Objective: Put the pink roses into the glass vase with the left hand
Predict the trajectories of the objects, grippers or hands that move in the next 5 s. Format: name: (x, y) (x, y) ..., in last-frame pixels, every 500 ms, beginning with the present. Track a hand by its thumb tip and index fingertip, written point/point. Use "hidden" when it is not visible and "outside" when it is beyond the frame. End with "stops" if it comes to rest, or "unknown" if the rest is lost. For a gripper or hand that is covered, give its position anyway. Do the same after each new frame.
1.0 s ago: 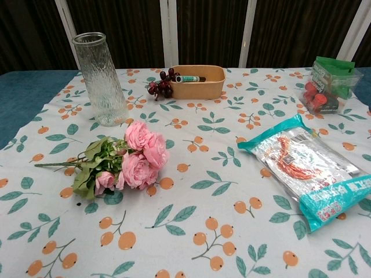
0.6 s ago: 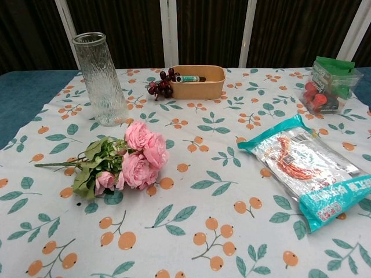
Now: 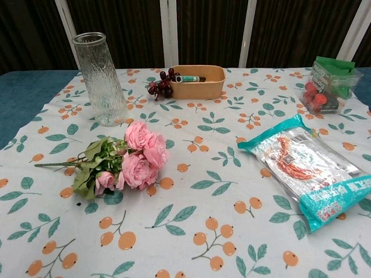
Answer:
pink rose bouquet: (117, 162) (117, 162) (117, 162) (118, 161) (122, 146) (123, 56) (73, 21) (66, 13) (80, 13) (100, 14) (90, 8)
left robot hand: outside (13, 190)/(47, 119) (99, 185)/(120, 119) (112, 182)/(127, 131) (121, 161)/(133, 116) (113, 57)/(123, 24) outside outside outside outside outside

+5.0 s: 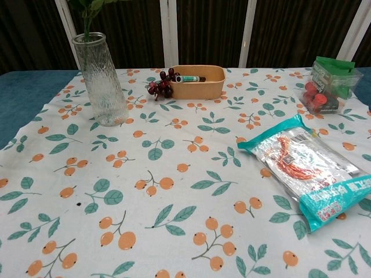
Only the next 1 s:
pink rose bouquet: (90, 8) (108, 17) (108, 19)

